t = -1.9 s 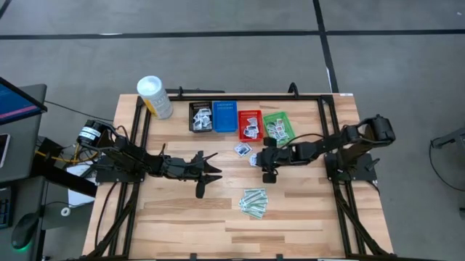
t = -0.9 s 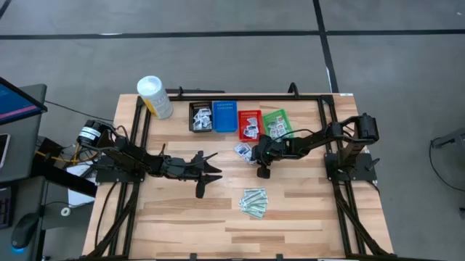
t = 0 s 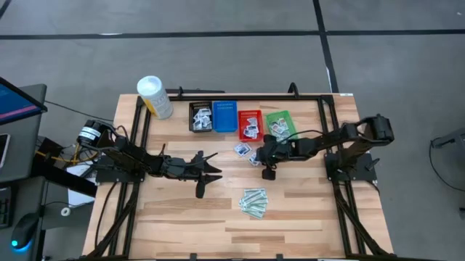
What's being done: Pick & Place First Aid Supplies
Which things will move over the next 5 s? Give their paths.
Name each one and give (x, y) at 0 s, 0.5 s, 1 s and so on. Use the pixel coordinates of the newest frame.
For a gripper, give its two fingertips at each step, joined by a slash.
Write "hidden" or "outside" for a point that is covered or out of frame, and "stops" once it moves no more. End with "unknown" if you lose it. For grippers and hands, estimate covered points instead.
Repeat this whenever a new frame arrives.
green plastic basket: (281, 127) (281, 127) (281, 127) (281, 127) (281, 127) (281, 125) (278, 116) stops
red plastic basket: (251, 125) (251, 125) (251, 125) (251, 125) (251, 125) (251, 125) (251, 125) (251, 125) (251, 121) (251, 116) (251, 116)
blue and white wipe packet: (259, 153) (257, 130) (254, 123) (252, 126) (252, 128) (252, 128) (252, 128) (252, 128) (252, 124) (253, 118) (253, 118)
robot's right gripper: (256, 160)/(256, 160) (254, 130)/(254, 130) (256, 116)/(259, 112) (255, 143)/(256, 138) (279, 162)/(279, 158) (283, 146)/(283, 143) (279, 134)/(279, 132) (257, 148)/(257, 147) (249, 146)/(249, 145) (251, 134)/(251, 133) (249, 154)/(249, 154)

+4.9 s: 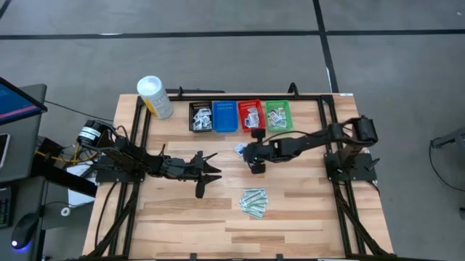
blue and white wipe packet: hidden hidden hidden (255, 159) (255, 159) (252, 133) (251, 122) stops
robot's right gripper: (248, 149)/(248, 148) (251, 166)/(251, 160) (253, 165)/(255, 156) (254, 165)/(255, 163) (254, 164)/(254, 164) (249, 145)/(249, 145) (248, 115)/(249, 114) (248, 116)/(252, 110) (238, 147)/(239, 140) (239, 158)/(240, 151) (241, 158)/(241, 153)

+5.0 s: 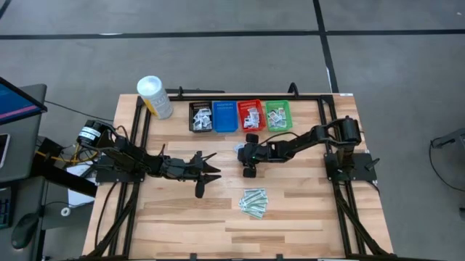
blue and white wipe packet: (243, 150) (240, 151) (241, 153) (242, 153) (242, 153) (241, 153) (240, 152) (240, 152) (243, 140) (245, 121) (247, 115)
robot's right gripper: (241, 158)/(241, 153) (241, 159)/(241, 158) (242, 160)/(242, 160) (241, 158)/(241, 157) (239, 158)/(239, 154) (240, 160)/(241, 154) (241, 160)/(241, 157) (241, 158)/(241, 158) (240, 147)/(240, 147) (245, 115)/(245, 115) (245, 116)/(248, 111)

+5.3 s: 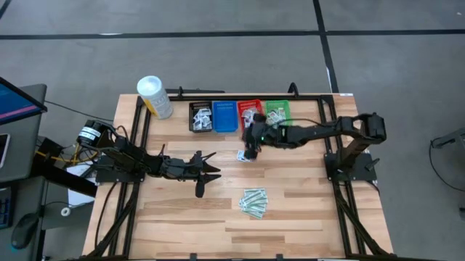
blue and white wipe packet: (243, 155) (243, 155) (243, 155) (243, 155) (244, 153) (245, 151) (249, 134) (253, 112) (255, 104) (254, 105) (252, 111)
robot's right gripper: (239, 139)/(241, 131) (248, 163)/(247, 156) (247, 162)/(247, 156) (248, 161)/(248, 158) (248, 159)/(248, 159) (245, 154)/(245, 154) (247, 140)/(247, 140) (252, 110)/(253, 109) (253, 108)/(253, 108) (253, 108)/(253, 108) (250, 112)/(254, 107)

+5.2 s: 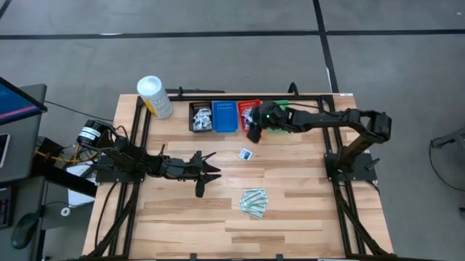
blue and white wipe packet: (246, 154) (246, 154) (246, 154) (246, 154) (246, 154) hidden hidden (254, 106) (253, 108) (251, 112) (249, 116)
robot's right gripper: (246, 122)/(249, 116) (242, 157)/(241, 150) (244, 160)/(244, 155) (243, 159)/(243, 158) (243, 158)/(243, 158) (247, 163)/(247, 163) (246, 158)/(246, 158) (246, 111)/(246, 111) (248, 107)/(249, 106) (244, 116)/(246, 112) (240, 151)/(241, 146)

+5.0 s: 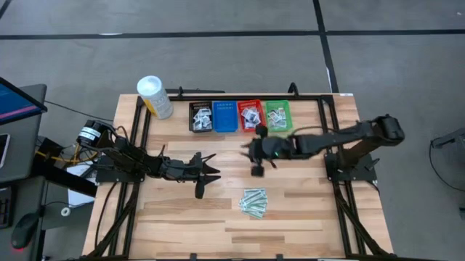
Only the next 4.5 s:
robot's right gripper: (240, 151)/(241, 146) (268, 173)/(269, 167) (271, 182)/(271, 177) (273, 172)/(273, 169) (273, 177)/(272, 174) (269, 179)/(269, 177) (259, 183)/(259, 180) (255, 184)/(255, 181) (255, 184)/(255, 181) (256, 189)/(256, 186)

